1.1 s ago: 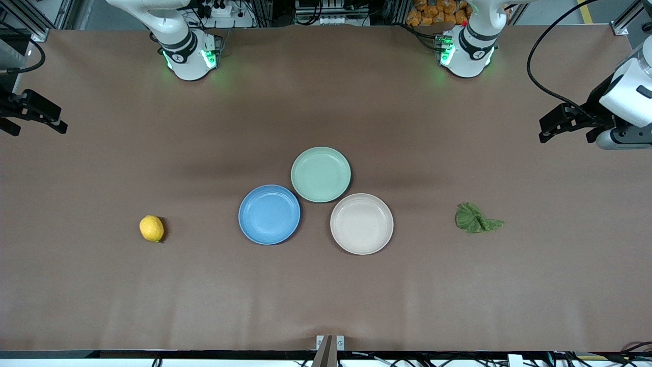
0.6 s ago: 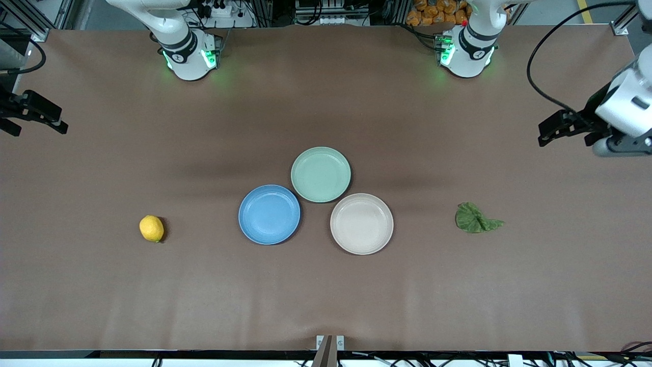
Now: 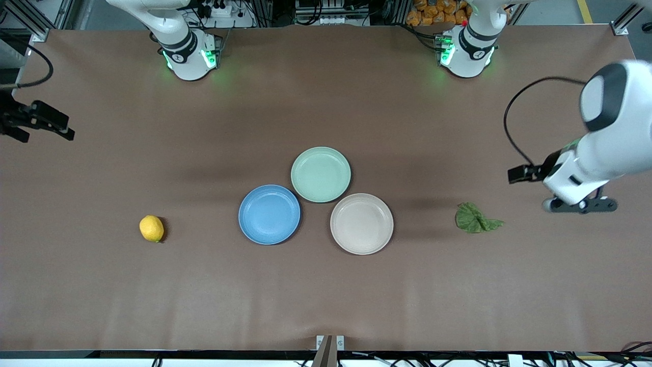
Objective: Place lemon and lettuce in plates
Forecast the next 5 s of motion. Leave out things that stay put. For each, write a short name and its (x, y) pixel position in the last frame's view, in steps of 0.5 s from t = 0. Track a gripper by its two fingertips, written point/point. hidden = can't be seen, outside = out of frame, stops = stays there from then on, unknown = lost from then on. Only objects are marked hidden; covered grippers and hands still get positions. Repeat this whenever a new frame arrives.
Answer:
yellow lemon: (152, 228) (152, 228) (152, 228) (152, 228) (152, 228) (152, 229) (155, 229) (165, 227) (187, 223) (231, 215) (267, 208)
green lettuce leaf: (477, 218) (477, 218) (477, 218) (477, 218) (477, 218) (480, 222) (483, 226) (482, 229) (467, 228) (423, 220) (383, 215)
robot's left gripper: (512, 181)/(547, 180) (491, 198)/(523, 197) (475, 208)/(503, 207) (467, 218)/(495, 215) (466, 217)/(492, 214) (475, 217)/(483, 216) (484, 227)/(485, 227) (481, 227)/(482, 227) (467, 225)/(468, 225) (415, 212)/(416, 212) (376, 212)/(377, 211)
robot's right gripper: (31, 139)/(72, 137) (59, 170)/(95, 169) (94, 191)/(126, 190) (115, 209)/(145, 208) (130, 222)/(158, 221) (137, 228)/(164, 226) (145, 229)/(162, 227) (153, 229)/(170, 227) (175, 223)/(193, 223) (227, 210)/(245, 214) (260, 206)/(277, 210)

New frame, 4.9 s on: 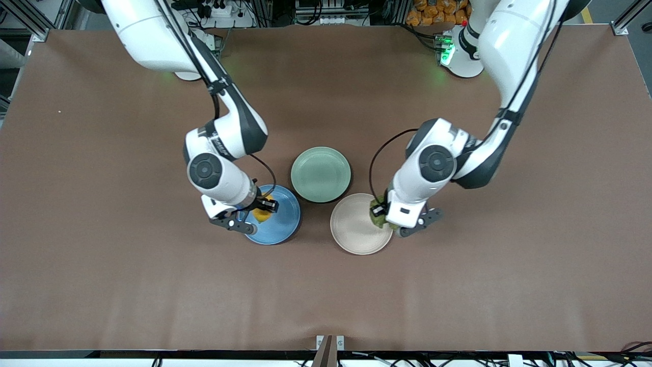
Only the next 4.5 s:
yellow lemon: (263, 208) (277, 210) stops
green lettuce leaf: (387, 215) (371, 214) stops
robot's left gripper: (384, 211)/(385, 211) (366, 215)/(369, 213) (364, 229)/(384, 217) (402, 237)/(430, 226) (455, 220)/(489, 213) (508, 176)/(548, 169) (539, 143)/(580, 134) (543, 135)/(583, 126) (543, 139)/(584, 129) (540, 147)/(581, 137)
robot's right gripper: (255, 205)/(272, 209) (260, 205)/(284, 214) (234, 219)/(260, 228) (178, 230)/(204, 237) (163, 215)/(190, 219) (172, 180)/(199, 182) (154, 171)/(184, 172) (115, 161)/(151, 158) (70, 148)/(113, 142) (23, 145)/(69, 144)

